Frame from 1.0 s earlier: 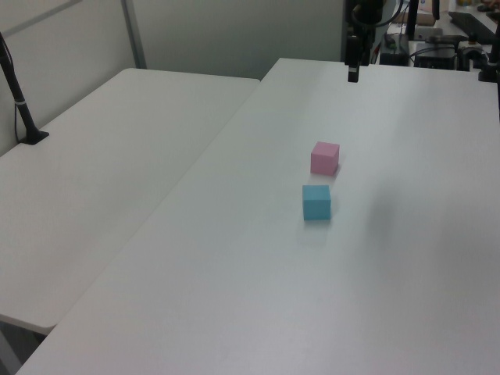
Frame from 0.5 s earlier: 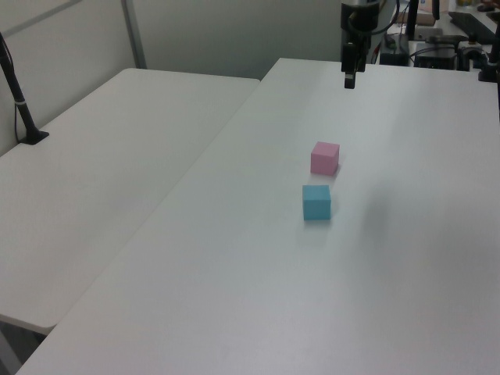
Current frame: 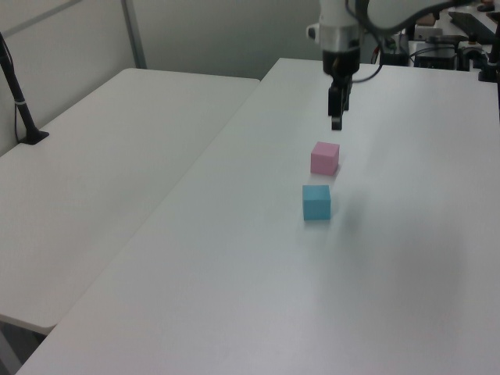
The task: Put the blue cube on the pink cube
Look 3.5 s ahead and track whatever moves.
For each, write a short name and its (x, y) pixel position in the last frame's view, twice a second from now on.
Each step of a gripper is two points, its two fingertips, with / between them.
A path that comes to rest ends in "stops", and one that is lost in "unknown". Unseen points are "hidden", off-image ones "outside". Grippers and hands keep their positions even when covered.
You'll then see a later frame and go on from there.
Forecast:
blue cube: (316, 202) (316, 202) (315, 200) (315, 171) (323, 135) (327, 137) stops
gripper: (348, 104)/(341, 122) (331, 168)/(327, 190) (320, 191)/(318, 213) (317, 160)/(314, 172) (328, 126)/(322, 137) (332, 128)/(324, 144) (340, 98)/(330, 116) (353, 70)/(342, 87)

